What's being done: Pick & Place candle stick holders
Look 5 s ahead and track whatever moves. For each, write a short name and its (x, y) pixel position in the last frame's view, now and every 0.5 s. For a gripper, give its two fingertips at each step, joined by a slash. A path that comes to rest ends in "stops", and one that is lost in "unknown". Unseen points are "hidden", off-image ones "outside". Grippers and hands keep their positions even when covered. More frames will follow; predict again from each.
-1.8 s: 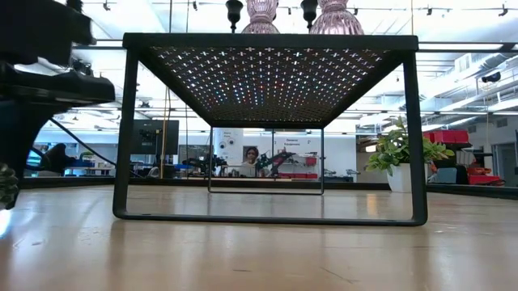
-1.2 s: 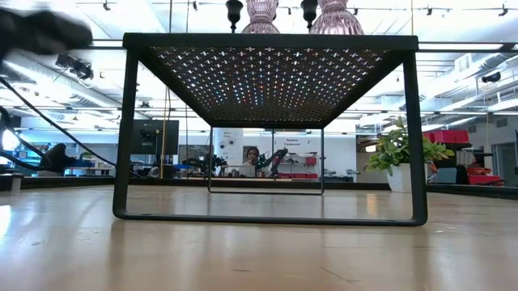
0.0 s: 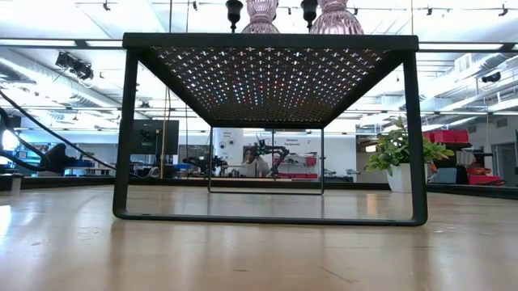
green ribbed glass candlestick holder: hidden hidden hidden (21, 11) (17, 21) (13, 19) (56, 15) (102, 13) (138, 14) (175, 15) (205, 18)
robot's left gripper: outside outside outside outside outside outside outside outside outside outside (238, 2)/outside

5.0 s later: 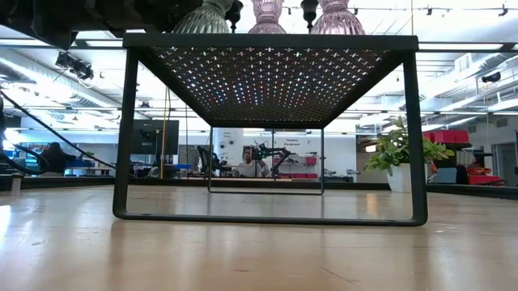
green ribbed glass candlestick holder: (205, 18) (201, 18) (197, 18) (192, 18) (188, 18) (189, 18) (191, 18) stops
robot's left gripper: (238, 2)/outside (236, 5)/outside outside outside outside outside outside outside outside outside outside

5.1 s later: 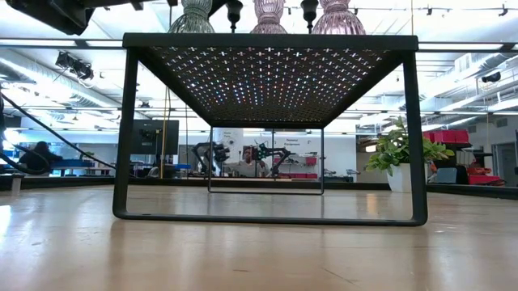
robot's left gripper: outside outside outside outside outside outside outside outside outside (127, 47)/(116, 33) (130, 76)/(121, 64)
robot's right gripper: outside outside outside outside outside outside outside outside outside/(388, 16) (400, 20)/(395, 40) (401, 66)/(395, 83)

